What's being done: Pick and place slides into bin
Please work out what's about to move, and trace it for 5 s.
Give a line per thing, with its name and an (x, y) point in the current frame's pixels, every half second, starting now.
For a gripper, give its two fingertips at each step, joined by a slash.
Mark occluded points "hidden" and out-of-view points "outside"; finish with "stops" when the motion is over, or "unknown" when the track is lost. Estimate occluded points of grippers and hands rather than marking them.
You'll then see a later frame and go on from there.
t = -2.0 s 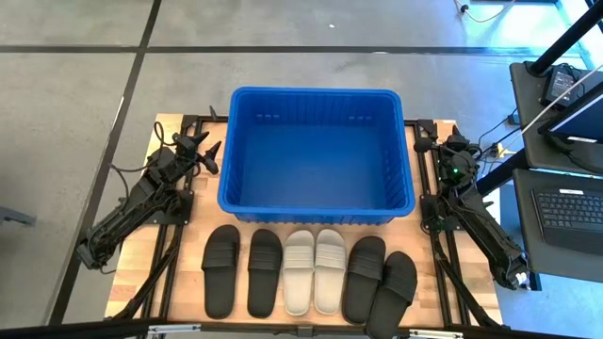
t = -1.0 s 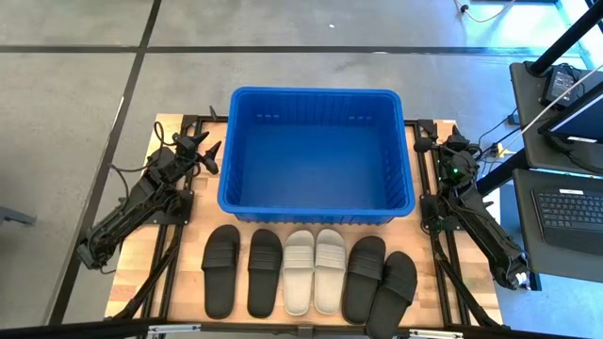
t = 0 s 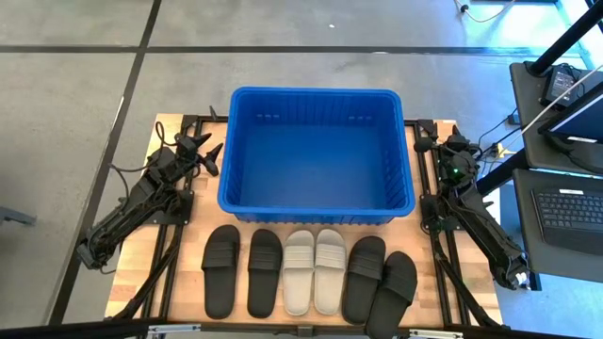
robot's left gripper: (212, 135)/(223, 144) (212, 134)/(223, 143) (200, 119)/(212, 129) (190, 103)/(200, 121) (241, 102)/(243, 126) (292, 176)/(287, 200) (293, 239)/(292, 262) (281, 261)/(282, 282) (242, 261)/(245, 279) (221, 260)/(226, 277) (211, 242)/(217, 255)

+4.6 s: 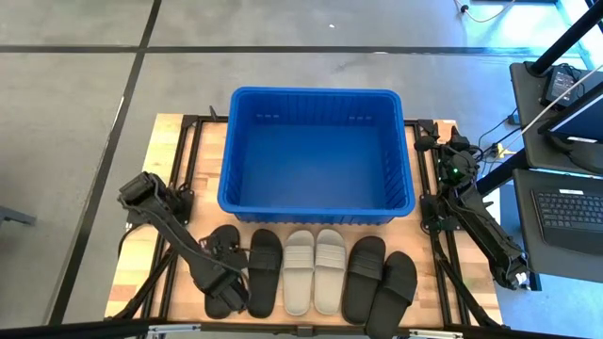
black slide sandal: (220, 271) (220, 266) (220, 261) (220, 256) (222, 254) (224, 250) (226, 248) (227, 246) (226, 243) (228, 253) (237, 257)
robot's left gripper: (217, 257)/(222, 273) (212, 241)/(218, 255) (213, 236)/(220, 249) (211, 234)/(217, 246) (214, 233)/(218, 243) (216, 230)/(221, 239) (218, 227)/(223, 236) (224, 223)/(229, 233) (218, 223)/(222, 231) (218, 232)/(219, 232) (227, 252)/(227, 252)

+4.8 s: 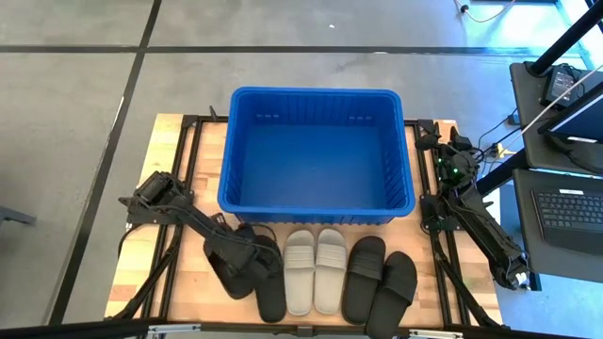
black slide sandal: (229, 261) (249, 250) (270, 240) (287, 219) (284, 165) (267, 141) (262, 142) stops
robot's left gripper: (220, 240)/(220, 241) (237, 275)/(237, 275) (274, 250)/(275, 251) (294, 191)/(294, 191) (283, 134)/(283, 135) (267, 120)/(267, 121) (261, 124)/(261, 124) (262, 129)/(262, 130) stops

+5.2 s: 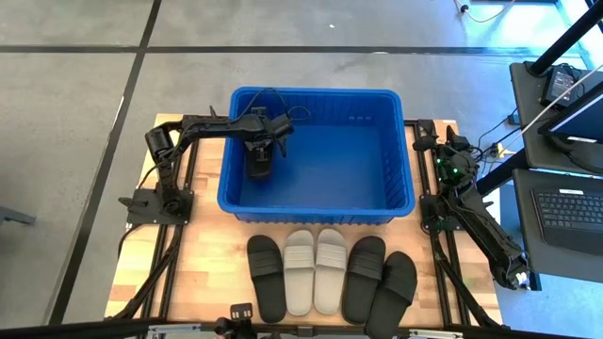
black slide sandal: (260, 144) (260, 148) (260, 153) stops
robot's left gripper: (262, 130)/(262, 131) (262, 128)/(263, 134) (263, 127)/(264, 141) (261, 135)/(262, 149) (262, 136)/(263, 149) (262, 140)/(264, 154) (259, 134)/(262, 148) (273, 144)/(274, 160) (290, 191)/(291, 211) (283, 246)/(285, 266) (268, 266)/(273, 282)

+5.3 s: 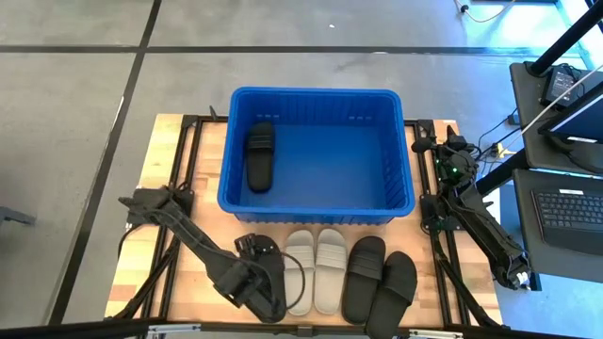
black slide sandal: (268, 278) (268, 278) (268, 278) (266, 277) (265, 276) (265, 276) (265, 275) (265, 284) (276, 265) (285, 193) (288, 149)
robot's left gripper: (263, 257)/(269, 274) (262, 267)/(268, 283) (256, 260)/(262, 275) (251, 252)/(256, 267) (254, 254)/(259, 268) (256, 253)/(260, 265) (258, 256)/(259, 259) (254, 262)/(254, 262) (268, 254)/(268, 255) (277, 161)/(277, 162) (278, 121)/(278, 122)

